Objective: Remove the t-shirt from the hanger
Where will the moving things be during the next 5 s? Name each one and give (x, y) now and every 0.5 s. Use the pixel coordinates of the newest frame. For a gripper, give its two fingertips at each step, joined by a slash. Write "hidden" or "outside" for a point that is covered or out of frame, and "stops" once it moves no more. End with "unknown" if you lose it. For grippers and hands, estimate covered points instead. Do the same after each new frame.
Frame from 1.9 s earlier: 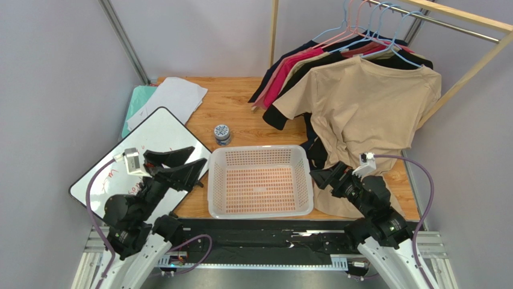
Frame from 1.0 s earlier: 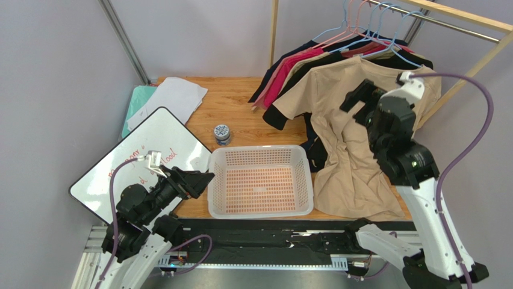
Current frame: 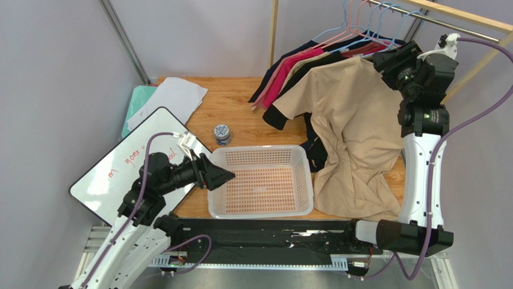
light blue wire hanger: (391, 54) (390, 53) (388, 52) (384, 51) (382, 48) stops
robot's left gripper: (223, 170)/(234, 174) (224, 167)/(235, 172) (222, 168)/(233, 173) (222, 168)/(233, 173) (228, 166)/(239, 169) (232, 164)/(242, 167) (229, 166)/(238, 171) (227, 170)/(237, 175) stops
robot's right gripper: (376, 54)/(384, 63) (376, 49)/(376, 50) (375, 50)/(375, 50) (370, 48)/(370, 48) (371, 45)/(371, 45) (371, 52)/(374, 52) (372, 56)/(381, 65) (373, 47)/(377, 54) (377, 50)/(381, 56) (378, 38)/(383, 46) (373, 40)/(375, 43)

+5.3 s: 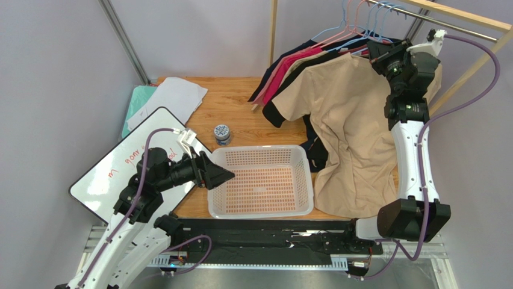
tan t-shirt: (362, 124) (364, 124) (368, 123) (370, 129) (370, 135) (368, 144) (364, 156) (364, 159) (355, 158) (352, 160) (351, 168)
light blue wire hanger: (381, 48) (381, 50) (380, 50) (380, 59) (378, 69) (372, 83) (373, 103) (374, 108) (386, 120) (393, 127) (376, 122)
robot's left gripper: (223, 169)/(234, 173) (223, 166)/(235, 171) (230, 162)/(242, 165) (249, 135)/(258, 142) (295, 89)/(307, 100) (272, 106)/(285, 119) (275, 129)/(285, 143) (286, 142)/(291, 147) (261, 131)/(261, 131) (251, 126)/(251, 126) (275, 130)/(275, 130)
robot's right gripper: (371, 43)/(371, 43) (371, 45)/(371, 45) (368, 43)/(368, 43) (369, 49)/(369, 49) (364, 59)/(364, 59) (357, 76)/(357, 76) (359, 93)/(359, 93) (357, 97)/(357, 97) (379, 109)/(379, 109) (401, 121)/(401, 121) (370, 103)/(370, 103)

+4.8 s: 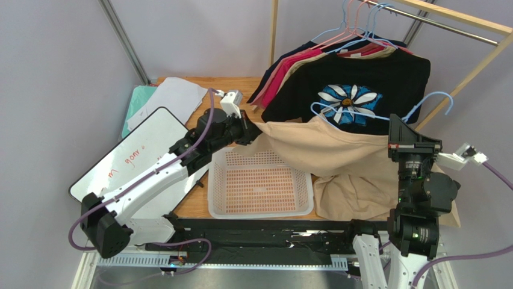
tan t-shirt: (354, 163) (350, 168) (317, 129) (274, 93) (247, 94) (224, 128) (240, 152) (252, 164) (251, 178) stops
light blue wire hanger: (393, 130) (370, 109) (389, 119) (392, 132) (367, 128) (364, 128) (362, 129) (356, 133) (343, 140) (339, 147) (334, 150)
white plastic basket: (261, 182) (261, 182) (256, 181) (250, 180) stops
robot's left gripper: (262, 130)/(262, 130) (295, 121)/(295, 121) (300, 51)/(300, 51) (269, 16)/(269, 16) (216, 2)/(216, 2) (226, 47)/(226, 47) (269, 72)/(269, 72) (260, 100)/(260, 100) (231, 161)/(231, 161) (251, 172)/(251, 172) (246, 174)/(254, 175)
robot's right gripper: (392, 115)/(392, 115) (347, 91)/(347, 91) (409, 123)/(409, 123) (366, 105)/(366, 105) (355, 109)/(355, 109) (351, 110)/(351, 110) (350, 110)/(350, 110) (343, 114)/(343, 114) (328, 124)/(328, 124) (327, 134)/(327, 134) (323, 138)/(323, 138)

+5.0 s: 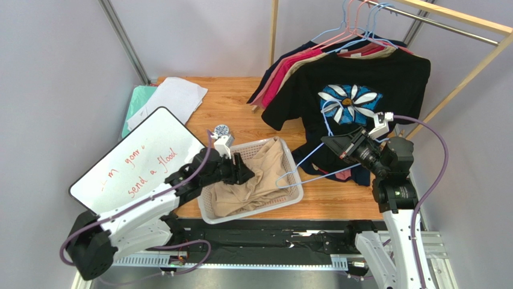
light blue wire hanger: (334, 151) (332, 151) (331, 151) (325, 143) (323, 133) (331, 139) (333, 139) (342, 130) (361, 105) (376, 85) (381, 93)
robot's left gripper: (244, 173)/(254, 174) (244, 169)/(255, 177) (273, 169)/(286, 182) (288, 177)/(288, 177) (293, 166)/(293, 166) (303, 170)/(303, 170) (305, 172)/(305, 172) (285, 176)/(294, 184) (262, 188)/(269, 194) (257, 190)/(264, 196) (255, 190)/(264, 196)
robot's right gripper: (323, 139)/(323, 139) (319, 138)/(319, 138) (317, 141)/(317, 141) (317, 140)/(319, 142) (307, 156)/(315, 157) (299, 159)/(304, 160) (302, 159)/(302, 159) (317, 148)/(317, 148) (338, 125)/(338, 125) (355, 107)/(355, 107) (362, 119)/(362, 119)

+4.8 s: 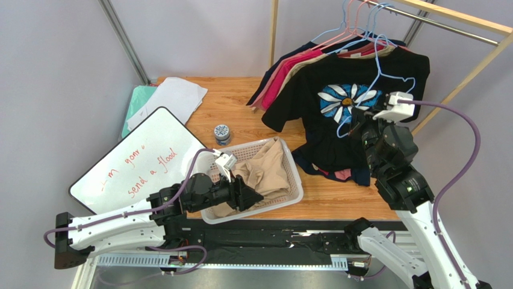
light blue wire hanger: (376, 87) (389, 102) (391, 81) (393, 77) (392, 73) (395, 67) (399, 64) (403, 63) (408, 66) (422, 77) (425, 84)
robot's left gripper: (255, 190)/(263, 196) (257, 190)/(266, 196) (259, 190)/(268, 195) (257, 189)/(267, 194) (258, 190)/(268, 195) (259, 190)/(268, 195) (261, 190)/(270, 196) (264, 187)/(274, 193) (264, 186)/(274, 193) (264, 186)/(273, 192) (258, 186)/(267, 193)
robot's right gripper: (355, 109)/(355, 109) (368, 123)/(368, 123) (363, 103)/(363, 103) (371, 101)/(371, 101) (364, 107)/(364, 107) (363, 100)/(363, 100) (368, 97)/(368, 97) (377, 95)/(377, 95) (381, 97)/(381, 97) (390, 105)/(390, 105) (402, 118)/(402, 118)

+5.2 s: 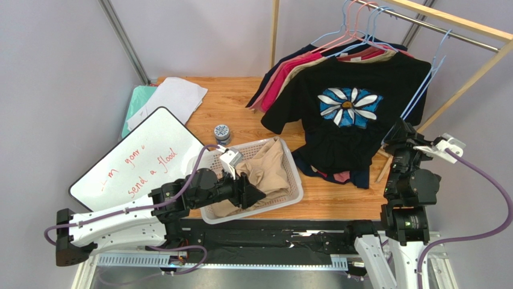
light blue wire hanger: (423, 85) (415, 73) stops
robot's left gripper: (256, 188)/(265, 194) (254, 189)/(262, 195) (252, 188)/(260, 196) (251, 191)/(258, 200) (249, 187)/(255, 197) stops
robot's right gripper: (399, 118)/(405, 121) (368, 139)/(391, 147) (358, 132)/(378, 130) (344, 63)/(353, 69) (345, 45)/(350, 50) (344, 46)/(349, 51) (347, 50)/(347, 50) (350, 49)/(353, 52) (355, 47)/(358, 50) (354, 41)/(357, 45) (350, 42)/(352, 44)

